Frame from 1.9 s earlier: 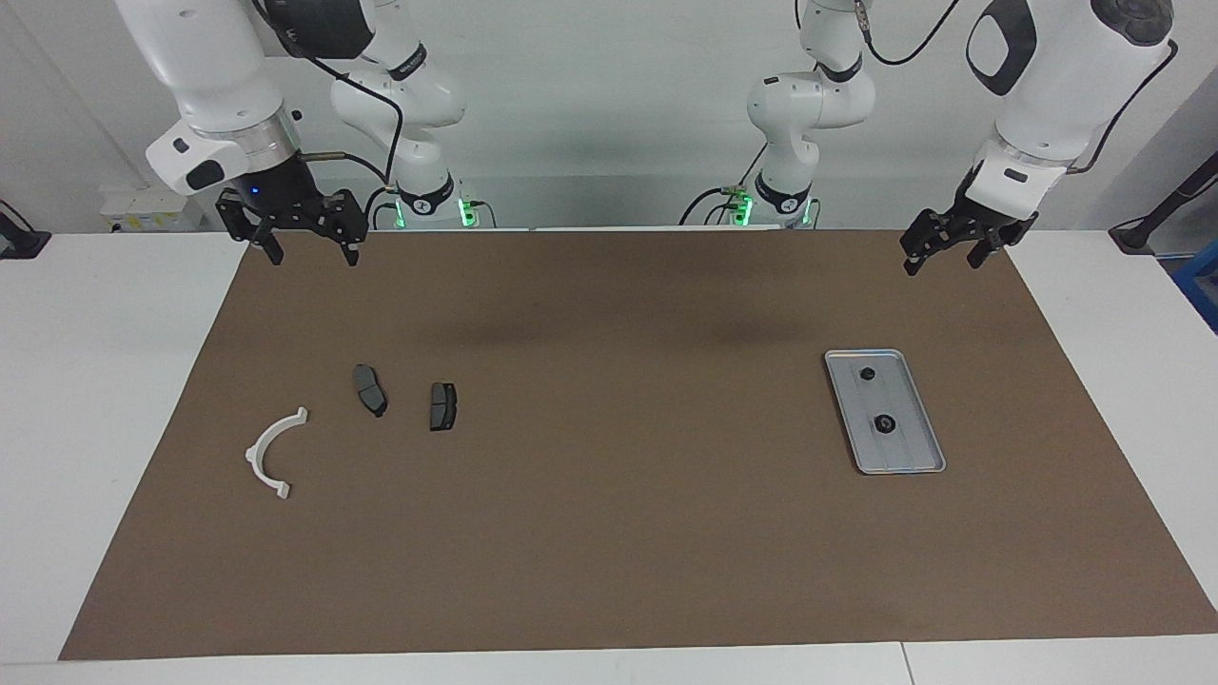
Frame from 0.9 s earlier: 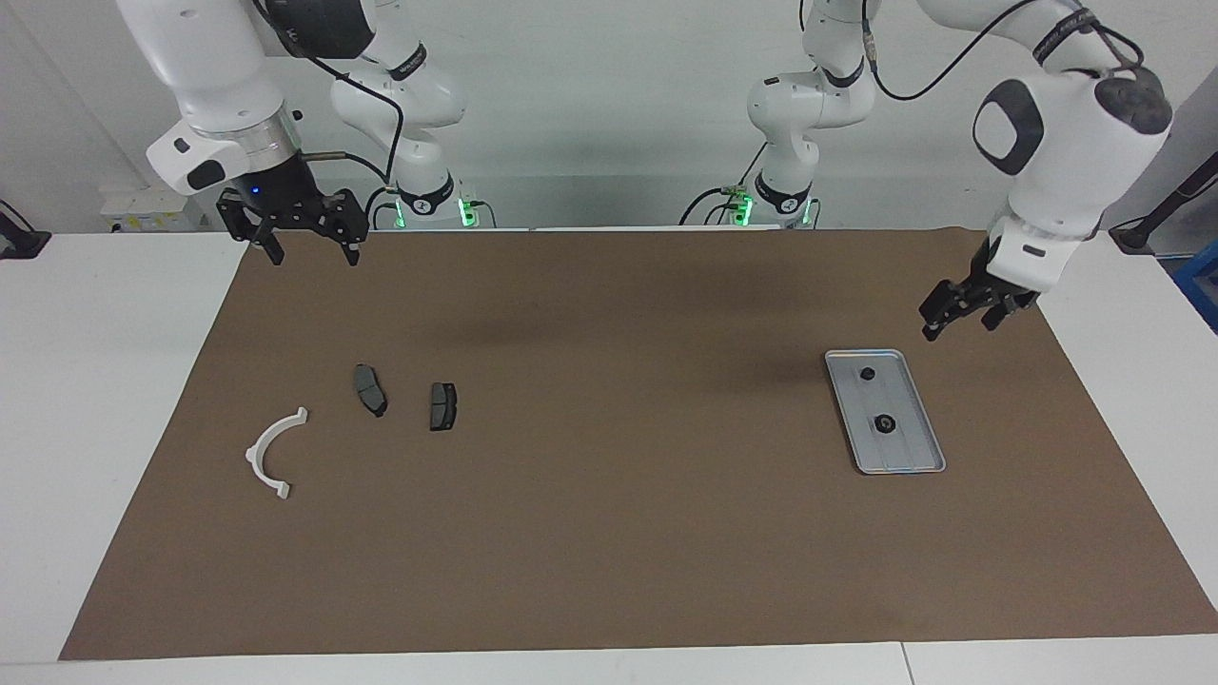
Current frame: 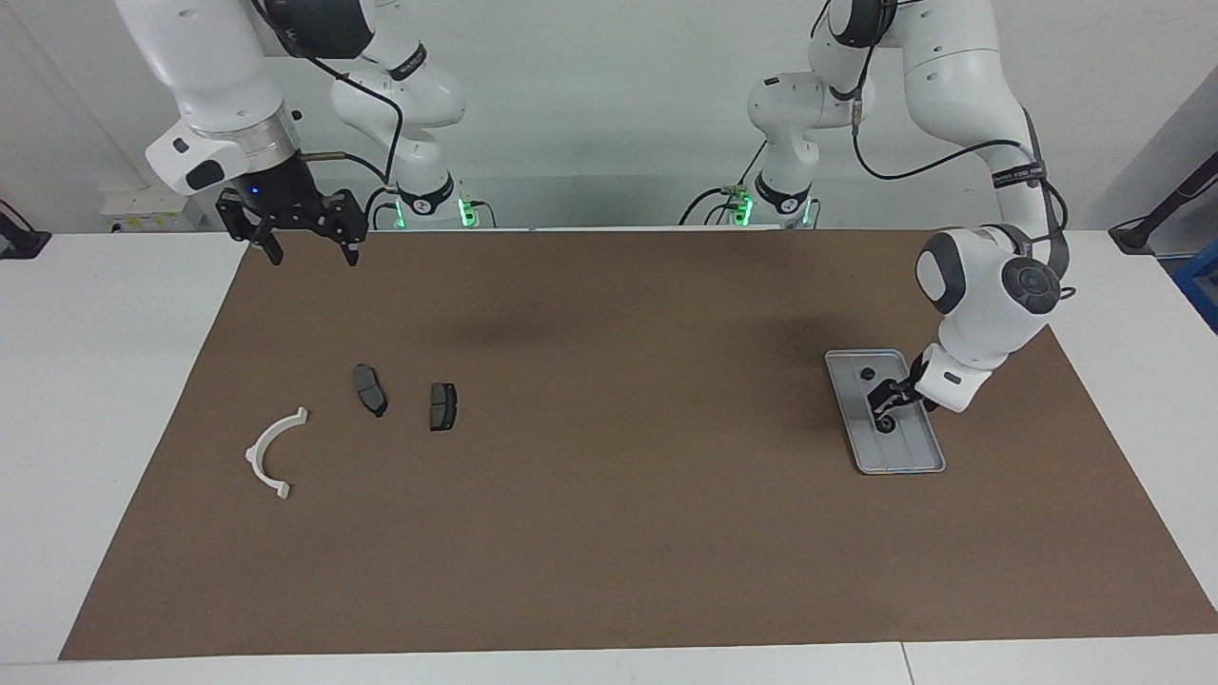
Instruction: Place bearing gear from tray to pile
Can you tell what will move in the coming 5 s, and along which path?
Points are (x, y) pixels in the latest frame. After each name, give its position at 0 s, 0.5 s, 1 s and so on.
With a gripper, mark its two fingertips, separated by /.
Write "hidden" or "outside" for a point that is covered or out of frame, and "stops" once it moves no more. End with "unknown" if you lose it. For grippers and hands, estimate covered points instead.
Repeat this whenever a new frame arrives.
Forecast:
larger black bearing gear: (885, 422) (885, 422) (885, 422) (859, 426) (762, 419) (683, 416) (674, 421) stops
robot's left gripper: (878, 416)/(918, 409) (874, 421)/(908, 415) (874, 422)/(899, 417) (865, 426)/(881, 421) (718, 416)/(733, 409) (660, 418)/(676, 412) (657, 420)/(695, 402) (804, 380)/(852, 372) (871, 374)/(901, 372) (860, 373)/(884, 371) (857, 373)/(877, 371)
robot's right gripper: (282, 260)/(352, 261) (283, 259)/(353, 260) (283, 259)/(353, 260) (283, 259)/(354, 260) (283, 259)/(354, 260) (285, 259)/(355, 260) (286, 259)/(356, 260) (327, 259)/(393, 262) (475, 287)/(533, 296) (585, 335)/(637, 350) (636, 377)/(684, 397)

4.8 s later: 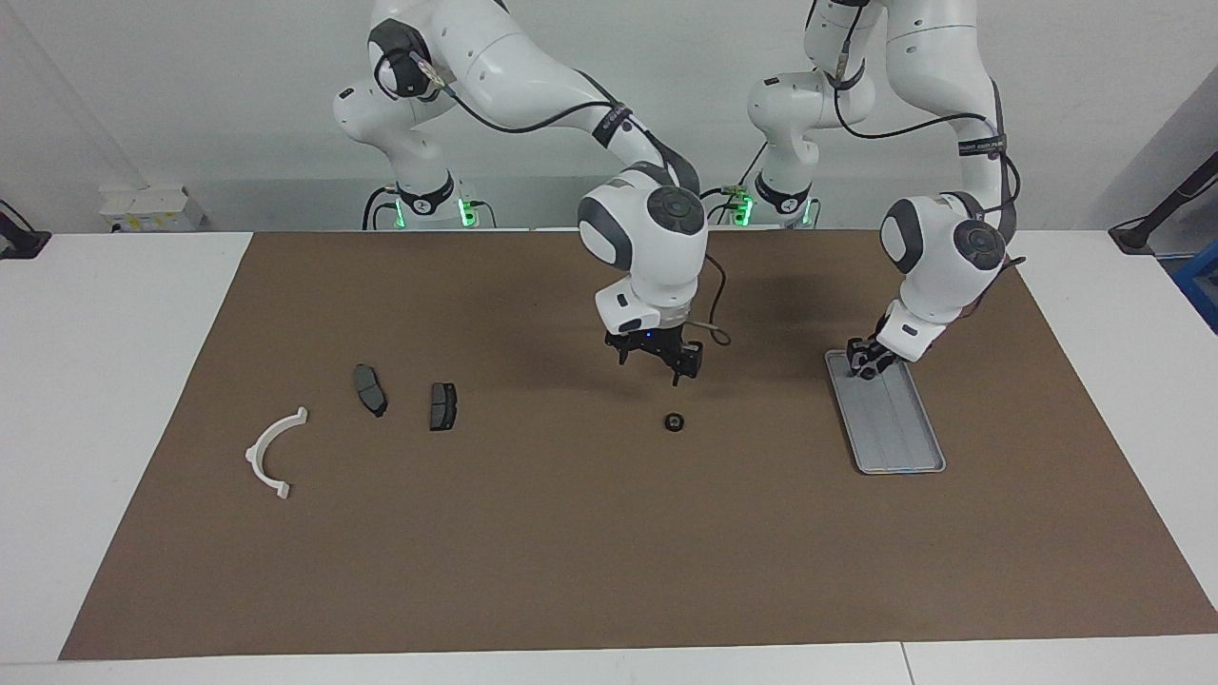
larger black bearing gear: (674, 421) (674, 421) (674, 421) (674, 421) (674, 421) (582, 414) (452, 413) (369, 463) (357, 507) (367, 516) (367, 516)
smaller black bearing gear: (868, 373) (870, 372) (912, 355) (929, 341) (929, 341) (855, 348) (763, 359) (682, 392) (674, 427) stops
robot's left gripper: (857, 373)/(880, 371) (864, 372)/(875, 371) (908, 354)/(920, 352) (925, 339)/(938, 337) (920, 339)/(932, 337) (884, 343)/(897, 340) (758, 357)/(771, 353) (656, 418)/(667, 414) (664, 429)/(683, 421) (821, 372)/(869, 350) (900, 300)/(953, 283)
robot's right gripper: (624, 362)/(672, 381) (645, 394)/(693, 414) (646, 407)/(692, 427) (654, 411)/(690, 426) (665, 416)/(682, 423) (621, 411)/(639, 418) (442, 405)/(466, 405) (345, 474)/(369, 471) (346, 508)/(368, 504) (357, 513)/(378, 509) (361, 490)/(413, 482)

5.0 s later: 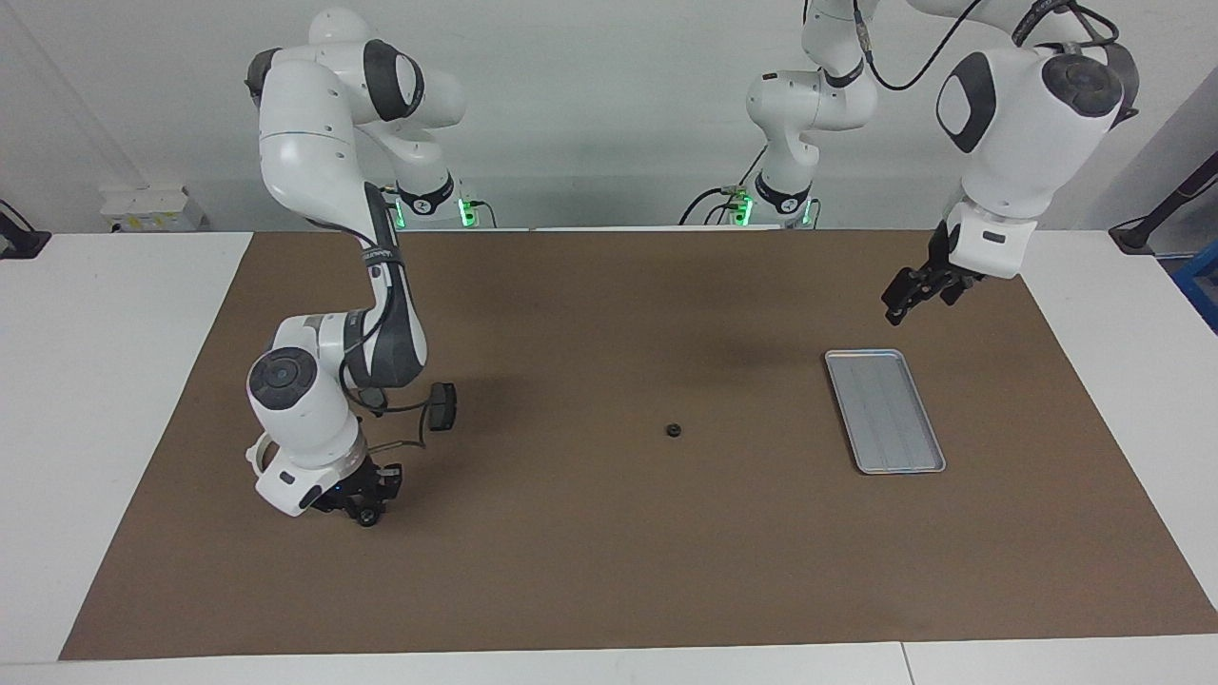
smaller black bearing gear: (674, 430) (674, 430) (674, 430) (674, 430) (674, 430) (674, 430) (674, 430) (664, 432) (598, 452) (440, 502) (442, 506)
robot's left gripper: (900, 300)/(952, 283) (909, 298)/(962, 283) (914, 280)/(967, 266) (914, 274)/(968, 259) (914, 274)/(968, 260) (905, 274)/(960, 260) stops
robot's right gripper: (356, 498)/(405, 489) (531, 389)/(589, 399) (639, 377)/(691, 391) (639, 404)/(689, 419) (642, 411)/(690, 425) (651, 419)/(695, 431) (660, 424)/(685, 431) (662, 429)/(674, 432) (548, 447)/(563, 448) (431, 502)/(445, 500) (434, 504)/(448, 503)

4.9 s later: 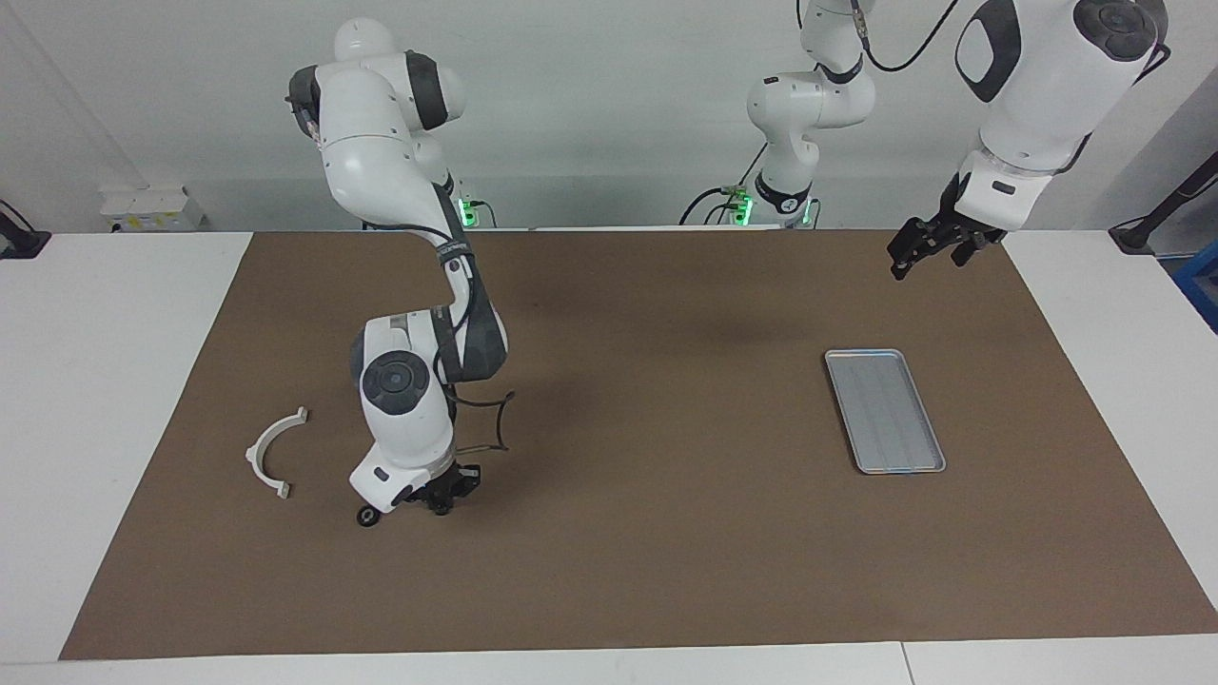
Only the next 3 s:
robot's right gripper: (434, 505)/(448, 504) (423, 501)/(457, 498) (384, 484)/(445, 480) (345, 446)/(411, 444) (301, 314)/(372, 309) (299, 221)/(369, 216) (300, 222)/(369, 217)

